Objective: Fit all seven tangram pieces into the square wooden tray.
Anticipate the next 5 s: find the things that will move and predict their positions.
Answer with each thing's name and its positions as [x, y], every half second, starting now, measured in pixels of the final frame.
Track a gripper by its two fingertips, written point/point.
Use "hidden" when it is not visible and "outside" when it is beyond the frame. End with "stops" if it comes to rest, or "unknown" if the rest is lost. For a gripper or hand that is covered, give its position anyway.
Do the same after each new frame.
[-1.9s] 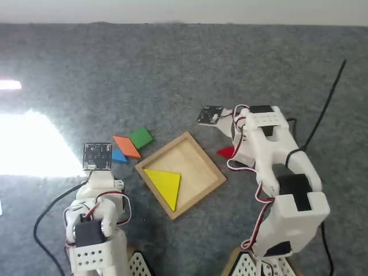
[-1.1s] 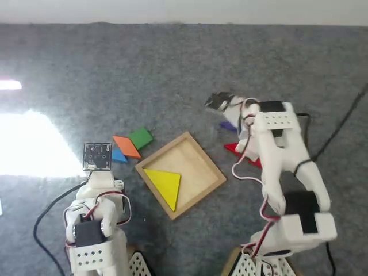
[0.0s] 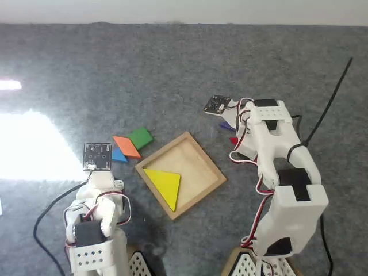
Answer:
large red triangle: [253, 151] [258, 155] [256, 155] [254, 156] [251, 159] [273, 225] [273, 225] [273, 225] [273, 225] [273, 225] hidden
right gripper: [247, 157]/[256, 142] [254, 156]/[266, 144] [251, 157]/[263, 146] [248, 159]/[261, 148] [246, 161]/[258, 151] [251, 159]/[258, 154] [270, 194]/[276, 190] [271, 200]/[276, 196] [271, 199]/[277, 196] [267, 196]/[272, 194] [259, 198]/[264, 195]

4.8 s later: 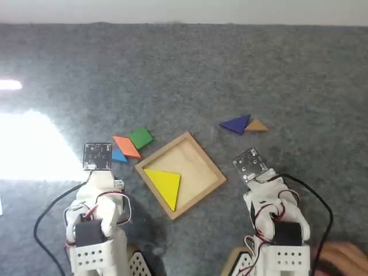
right gripper: [259, 197]/[265, 194] [258, 199]/[264, 196] [258, 200]/[263, 197] [257, 202]/[262, 198] [249, 205]/[254, 201] [248, 188]/[259, 182] [225, 154]/[244, 150] [191, 126]/[215, 125] [191, 121]/[214, 124] [190, 116]/[213, 122] [186, 118]/[212, 120]

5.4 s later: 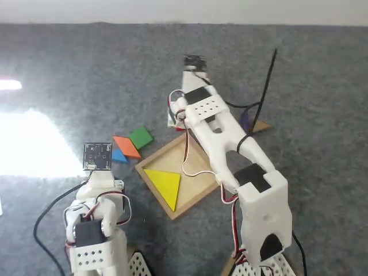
large red triangle: [198, 118] [207, 121] [215, 124] [216, 125] [216, 125] [216, 125] [216, 126] [219, 128] [223, 126] hidden hidden
dark purple triangle: [240, 123] hidden hidden [241, 125] [241, 125] hidden hidden hidden [247, 146] stops
right gripper: [182, 121]/[210, 119] [189, 119]/[216, 117] [198, 118]/[223, 116] [208, 129]/[225, 115] [214, 140]/[221, 117] [219, 141]/[224, 118] [217, 141]/[220, 118] [219, 142]/[220, 120] [219, 142]/[226, 120] [219, 144]/[226, 120] [219, 147]/[225, 121]

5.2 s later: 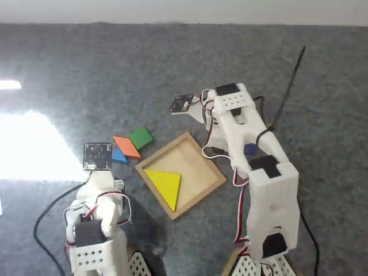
dark purple triangle: [247, 147] [249, 148] [250, 149] [250, 150] [246, 154] [246, 156] [245, 155] [244, 154] [246, 153] [249, 152] [251, 152]
right gripper: [219, 148]/[224, 121] [218, 145]/[225, 120] [218, 141]/[225, 119] [214, 137]/[223, 117] [195, 129]/[212, 113] [190, 134]/[209, 116] [192, 133]/[211, 117] [195, 130]/[213, 117] [200, 124]/[216, 115] [203, 127]/[217, 115] [198, 148]/[205, 133]

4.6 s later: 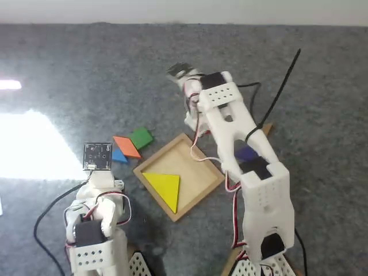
large red triangle: [213, 122] hidden hidden hidden hidden hidden hidden hidden [171, 162] stops
left gripper: [106, 187]/[113, 187] [106, 187]/[113, 187] [106, 187]/[113, 187] [97, 190]/[104, 189] [86, 193]/[92, 191] [51, 214]/[56, 209] stops
right gripper: [204, 128]/[217, 115] [196, 153]/[203, 137] [189, 178]/[189, 160] [191, 181]/[189, 162] [195, 177]/[194, 158] [196, 176]/[194, 157] [185, 172]/[179, 154] [178, 172]/[170, 154] [185, 166]/[181, 150] [197, 154]/[203, 143] [197, 152]/[203, 144]

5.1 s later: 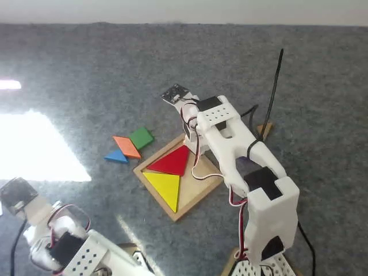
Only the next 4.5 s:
large red triangle: [173, 162] [173, 162] [173, 159] [200, 131] [181, 139] stops
dark purple triangle: [251, 152] hidden [246, 155] [263, 144] [261, 144] [261, 144] hidden hidden [261, 144] [261, 144]
square wooden tray: [179, 177] [179, 177] [182, 171] [209, 143] [197, 148] stops
large yellow triangle: [166, 187] [166, 187] [170, 183] [196, 154] [189, 160] stops
left gripper: [50, 215]/[55, 210] [50, 215]/[55, 210] [50, 215]/[55, 210] [50, 214]/[55, 210] [50, 214]/[55, 210] [50, 214]/[55, 210] [50, 214]/[55, 210] [52, 213]/[57, 209] [59, 207]/[65, 203] [102, 191]/[109, 191]
right gripper: [197, 151]/[203, 144] [193, 160]/[198, 155] [198, 150]/[204, 144] [224, 130]/[229, 127] [194, 132]/[200, 128] [212, 126]/[218, 122] [224, 154]/[235, 149] [229, 162]/[243, 156] [251, 169]/[267, 166] [274, 188]/[288, 186]

